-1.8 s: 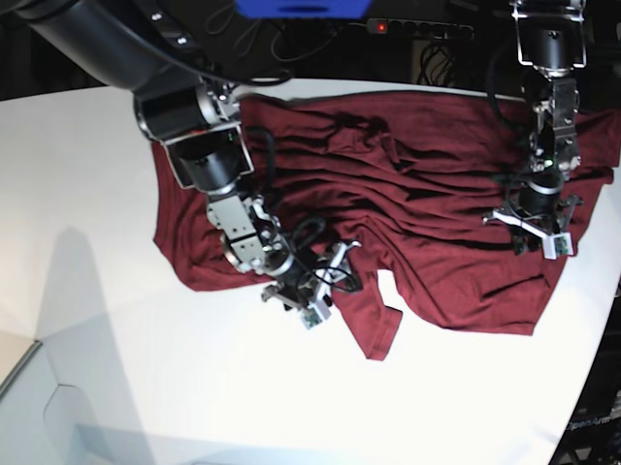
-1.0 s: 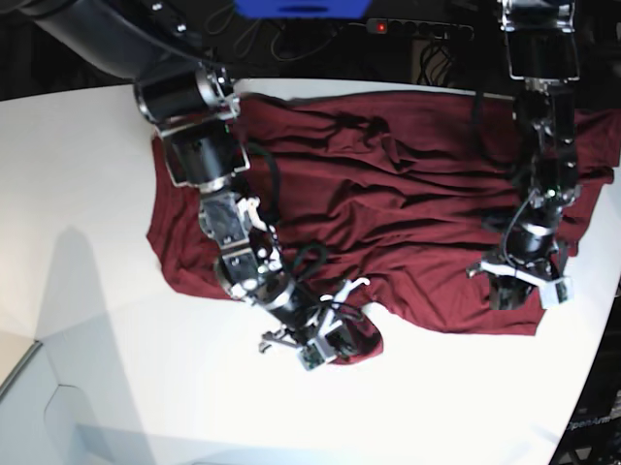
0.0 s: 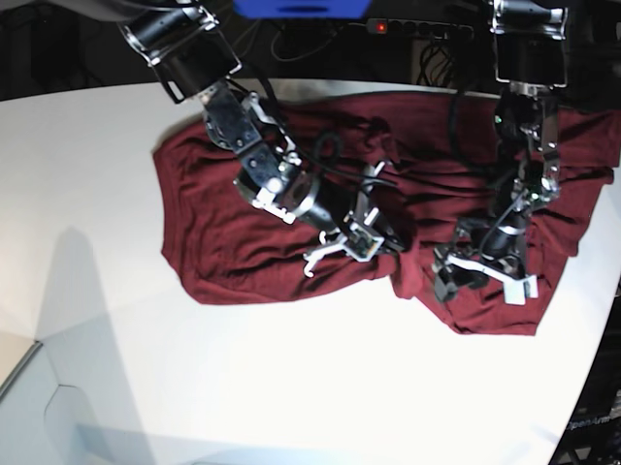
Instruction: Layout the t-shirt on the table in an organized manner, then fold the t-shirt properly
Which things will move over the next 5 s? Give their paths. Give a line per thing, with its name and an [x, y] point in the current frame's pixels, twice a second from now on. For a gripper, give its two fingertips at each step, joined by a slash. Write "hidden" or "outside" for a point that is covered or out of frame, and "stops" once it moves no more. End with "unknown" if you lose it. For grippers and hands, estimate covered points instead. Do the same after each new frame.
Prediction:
dark red long-sleeved t-shirt: [388, 201] [388, 201] [388, 201] [388, 201] [390, 203] [393, 207] [402, 212] stops
robot's left gripper: [464, 292]/[436, 301] [438, 288]/[410, 297] [418, 290]/[389, 296] [406, 290]/[405, 291] [443, 364]/[442, 364] [477, 426]/[477, 426] outside outside [537, 418]/[536, 418] [564, 388]/[563, 388] [546, 389]/[545, 390]
robot's right gripper: [399, 253]/[398, 255] [399, 249]/[398, 251] [398, 243]/[396, 245] [400, 247]/[398, 249] [398, 260]/[397, 262] [274, 335]/[273, 336] [206, 278]/[200, 279] [212, 262]/[202, 264] [217, 262]/[206, 264] [219, 315]/[209, 317] [226, 302]/[216, 304]

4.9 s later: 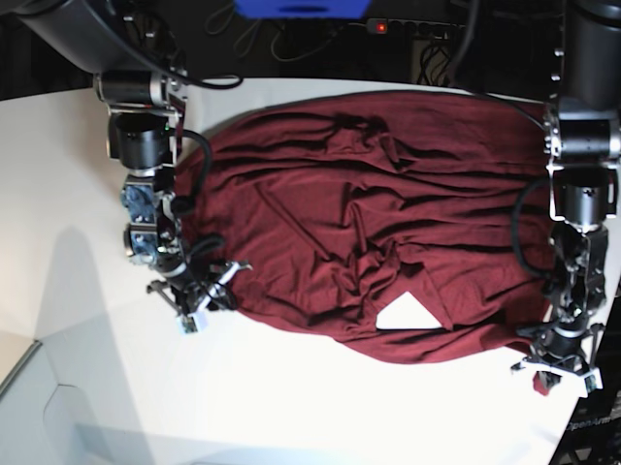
dark red long-sleeved t-shirt: [405, 217] [398, 211] [394, 206] [393, 204] [391, 205] [391, 205] [392, 210] [393, 214] [393, 214] [391, 215] [381, 217]
robot's left gripper: [547, 389]/[547, 390] [563, 383]/[537, 396] [519, 385]/[490, 394] [448, 312]/[419, 317] [471, 284]/[444, 291] [479, 280]/[452, 287] [481, 280]/[454, 287] [481, 280]/[455, 287] [473, 306]/[444, 311] [498, 310]/[471, 316] [510, 350]/[483, 362]
robot's right gripper: [229, 308]/[219, 310] [208, 276]/[198, 279] [177, 228]/[167, 232] [199, 298]/[187, 302] [269, 291]/[251, 302] [273, 287]/[256, 297] [214, 326]/[212, 327] [180, 343]/[170, 343] [213, 294]/[201, 296] [201, 287]/[193, 289] [164, 280]/[155, 281]

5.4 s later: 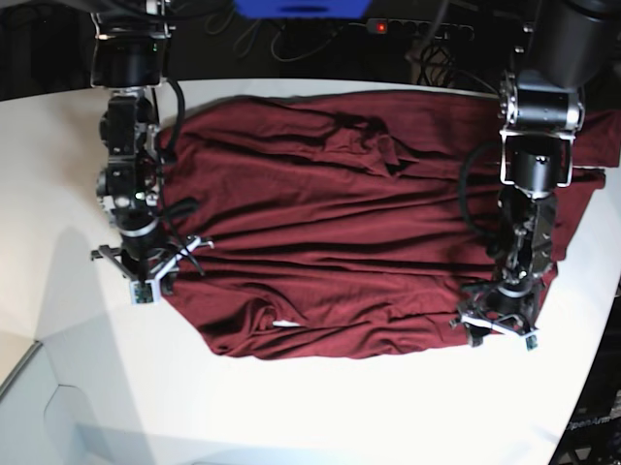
robot's left gripper: [497, 338]/[470, 348] [497, 313]/[472, 324] [483, 320]/[456, 327] [470, 324]/[468, 325] [482, 381]/[482, 381] [543, 409]/[542, 409] [547, 398]/[529, 405] [533, 349]/[521, 352] [520, 295]/[519, 295] [548, 335]/[548, 335] [547, 331]/[547, 331]
robot's right gripper: [169, 294]/[160, 294] [170, 284]/[161, 285] [171, 281]/[162, 282] [171, 281]/[162, 281] [171, 280]/[162, 281] [170, 271]/[161, 271] [168, 271]/[159, 272] [166, 277]/[157, 277] [167, 272]/[158, 273] [169, 262]/[160, 263] [132, 244]/[124, 244]

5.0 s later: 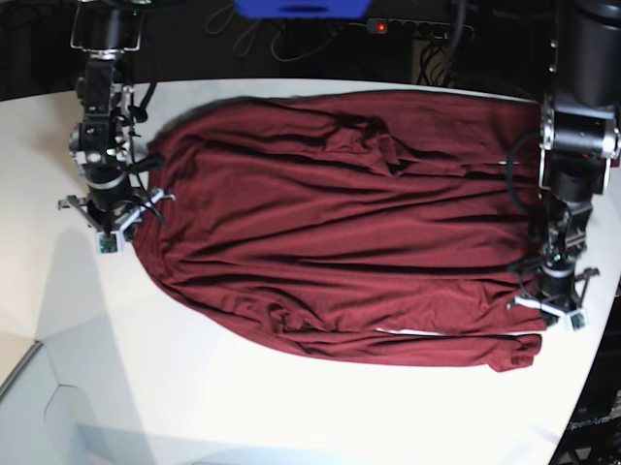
robot's left gripper: [547, 331]/[547, 331] [503, 303]/[503, 303] [531, 235]/[531, 235] [526, 228]/[526, 228] [520, 321]/[520, 322] [493, 300]/[493, 300] [523, 308]/[523, 308] [531, 350]/[531, 350] [556, 341]/[555, 341] [542, 274]/[542, 274] outside/[602, 183]
robot's right gripper: [132, 244]/[124, 244] [195, 302]/[187, 303] [224, 310]/[216, 312] [193, 322]/[186, 323] [184, 333]/[175, 334] [186, 256]/[177, 257] [188, 215]/[180, 216] [173, 209]/[165, 210] [148, 212]/[140, 213] [146, 210]/[131, 212] [139, 180]/[117, 180]

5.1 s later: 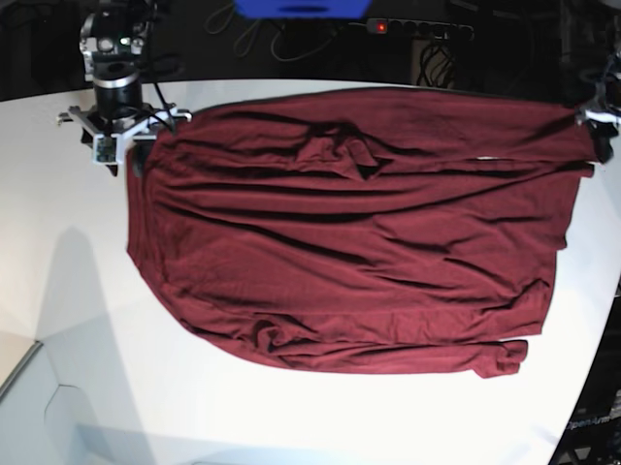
dark red long-sleeved t-shirt: [361, 223] [361, 223] [361, 223] [361, 223] [361, 223] [361, 223] [361, 222] [360, 231] [358, 242] [357, 252] [357, 256]
robot's left gripper: outside/[599, 162] [593, 122]/[570, 126] [584, 126]/[576, 127] [579, 128]/[578, 128] [579, 129]/[578, 129] [579, 130]/[578, 130] [579, 130]/[578, 130] [590, 155]/[589, 155] [605, 180]/[604, 180] [600, 210]/[598, 210] [593, 210]/[592, 210]
robot's right gripper: [144, 175]/[122, 174] [149, 169]/[127, 169] [149, 170]/[127, 169] [211, 151]/[188, 153] [218, 130]/[184, 134] [217, 119]/[186, 123] [214, 116]/[206, 119] [203, 125]/[202, 126] [179, 155]/[177, 156] [176, 196]/[175, 196] [183, 216]/[181, 217]

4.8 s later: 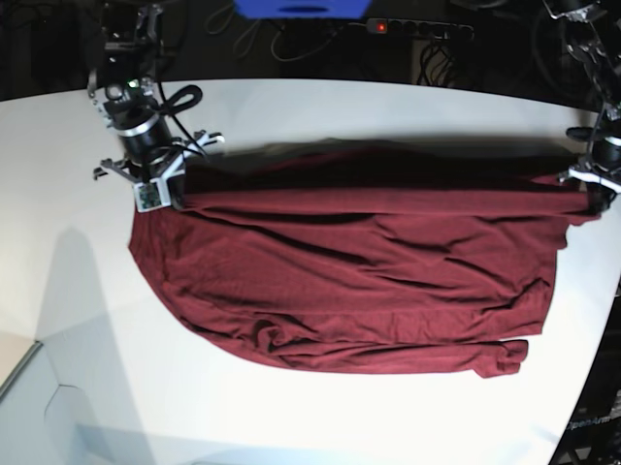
robot's left gripper: [597, 212]/[595, 213] [574, 214]/[573, 215] [597, 226]/[595, 226] [602, 184]/[601, 184] [613, 164]/[612, 164] [596, 169]/[595, 169] [579, 198]/[578, 198] [579, 201]/[557, 203] [599, 196]/[568, 196] [593, 163]/[563, 163] [589, 167]/[560, 168]
robot's right gripper: [181, 208]/[179, 208] [182, 225]/[180, 225] [184, 226]/[182, 227] [184, 229]/[183, 229] [184, 229]/[183, 229] [186, 235]/[185, 235] [186, 233]/[185, 233] [187, 229]/[186, 230] [187, 233]/[185, 234] [186, 234]/[185, 234] [194, 231]/[172, 236]

